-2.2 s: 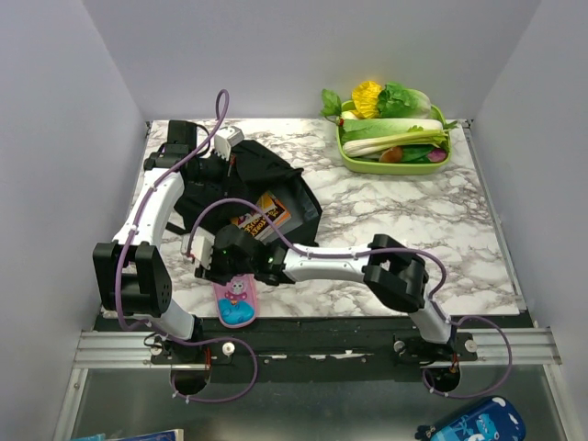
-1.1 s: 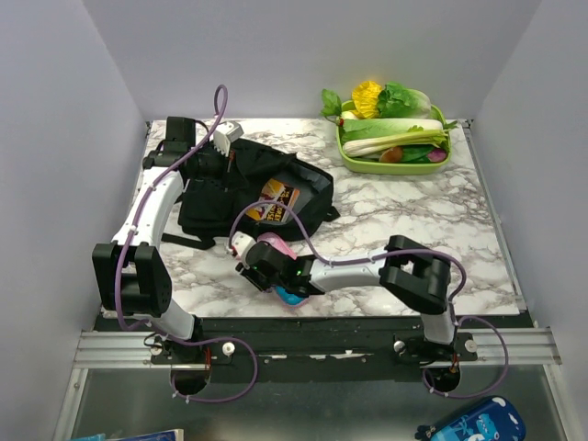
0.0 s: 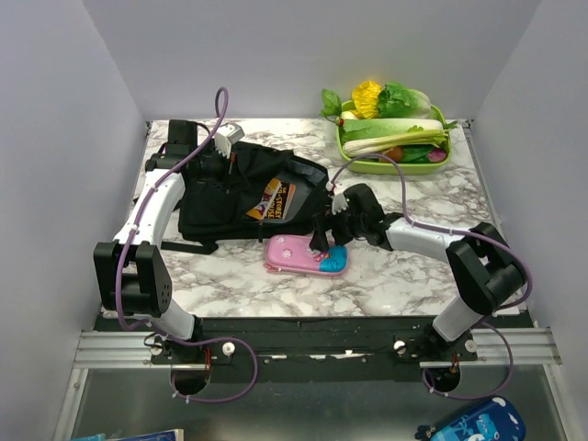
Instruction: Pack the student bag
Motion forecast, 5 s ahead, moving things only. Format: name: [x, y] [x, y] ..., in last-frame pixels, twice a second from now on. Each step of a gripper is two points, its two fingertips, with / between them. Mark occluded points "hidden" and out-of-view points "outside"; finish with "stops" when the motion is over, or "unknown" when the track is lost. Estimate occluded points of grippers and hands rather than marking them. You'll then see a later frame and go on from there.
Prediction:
black backpack: [249, 193] [249, 193] [248, 194] [248, 195] [248, 205] [247, 224] [247, 230] stops
pink and blue pencil case: [306, 255] [303, 259] [298, 265] [299, 252] [305, 216] [305, 203] [294, 208] [288, 201] [286, 200] [275, 205] [264, 211]
orange and yellow book: [263, 198] [263, 198] [262, 199] [262, 199] [262, 210] [261, 230] [261, 236] [262, 237] [262, 237] [262, 239] [261, 241]
robot's left gripper: [250, 185]/[250, 185] [251, 186]/[251, 186] [251, 186]/[251, 186] [251, 186]/[251, 186] [251, 192]/[251, 192] [257, 213]/[257, 213] [263, 208]/[263, 208] [267, 214]/[267, 214] [268, 217]/[268, 217] stops
robot's right gripper: [311, 244]/[331, 234] [310, 261]/[327, 251] [313, 259]/[317, 257] [317, 258]/[317, 258] [330, 208]/[330, 208] [326, 201]/[326, 201] [309, 206]/[309, 206] [294, 195]/[295, 194] [304, 191]/[318, 183] [307, 185]/[307, 185] [293, 197]/[301, 195]

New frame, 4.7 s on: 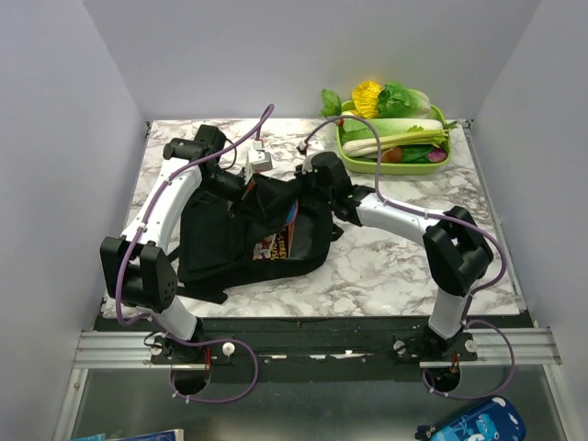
black backpack: [249, 232] [248, 234] [248, 236] [249, 237] [251, 237] [257, 240] [289, 222] [297, 219] stops
robot's left gripper: [268, 219]/[268, 219] [267, 221]/[267, 221] [268, 225]/[269, 231] [264, 221]/[267, 232] [224, 232]/[232, 241] [224, 242]/[230, 247] [269, 177]/[274, 182] [280, 201]/[284, 209] [300, 203]/[304, 210] stops
robot's right gripper: [291, 191]/[291, 191] [311, 201]/[326, 199] [318, 222]/[339, 216] [311, 240]/[333, 227] [311, 185]/[332, 178] [326, 249]/[327, 248] [307, 278]/[319, 266] [346, 216]/[367, 213] [338, 215]/[353, 212] [344, 214]/[344, 214] [353, 209]/[353, 209]

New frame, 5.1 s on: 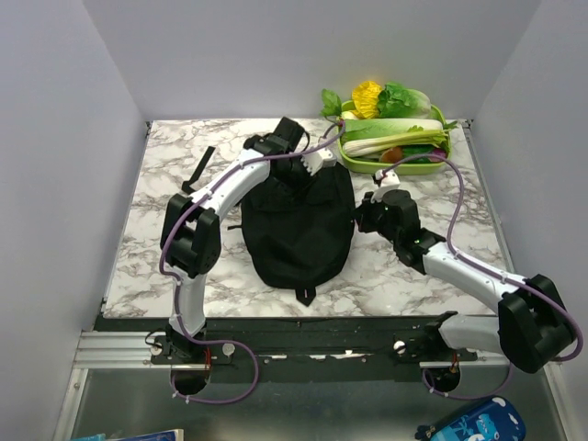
robot's left gripper: [301, 198]/[304, 203] [336, 193]/[338, 201] [339, 205]/[342, 212] [343, 206]/[345, 210] [323, 197]/[329, 209] [289, 202]/[294, 224] [299, 223]/[295, 253] [324, 233]/[317, 255] [331, 243]/[324, 261] [327, 247]/[324, 252] [327, 250]/[327, 250]
robot's right gripper: [354, 210]/[354, 210] [358, 215]/[358, 215] [353, 225]/[353, 225] [339, 248]/[339, 248] [328, 251]/[328, 251] [307, 243]/[319, 236] [348, 207]/[370, 207] [352, 214]/[372, 220] [344, 217]/[362, 223] [344, 218]/[360, 223] [342, 220]/[356, 226]

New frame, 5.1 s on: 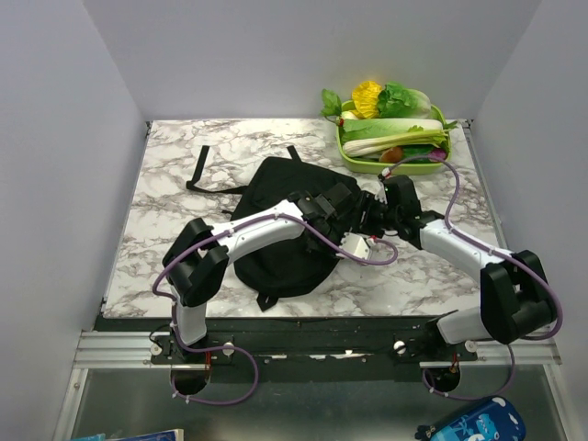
black backpack: [293, 225] [293, 224] [299, 219] [300, 217] [298, 218] [298, 218] [302, 214] [299, 202] [294, 206] stops
robot's left gripper: [326, 250]/[326, 250] [330, 253]/[330, 253] [328, 253]/[328, 253] [319, 256]/[319, 256] [323, 251]/[323, 251] [319, 255]/[319, 255] [310, 259]/[310, 259] [295, 268]/[295, 268] [306, 255]/[306, 255] [304, 251]/[304, 251] [303, 250]/[303, 250]
robot's right gripper: [341, 224]/[355, 229] [341, 232]/[343, 233] [350, 210]/[350, 210] [348, 195]/[368, 201] [331, 239]/[348, 244] [338, 245]/[338, 245] [355, 236]/[355, 236] [357, 198]/[360, 198] [342, 214]/[359, 218] [316, 246]/[333, 251] [329, 251]/[349, 256]

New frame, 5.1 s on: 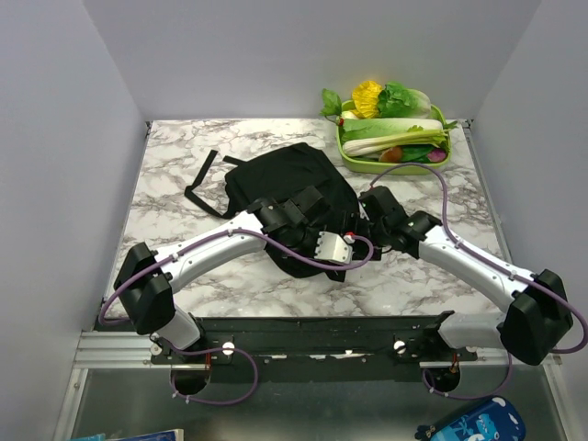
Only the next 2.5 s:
black backpack: [293, 207] [293, 207] [299, 207] [305, 207] [299, 206] [295, 206]
robot's left gripper: [303, 250]/[303, 250] [302, 250]/[302, 250] [298, 254]/[298, 254] [272, 238]/[272, 238] [285, 234]/[285, 236] [273, 221]/[281, 250]
robot's right gripper: [330, 252]/[351, 257] [323, 250]/[333, 256] [349, 248]/[349, 248] [363, 239]/[363, 239] [344, 247]/[344, 247] [330, 241]/[351, 244]

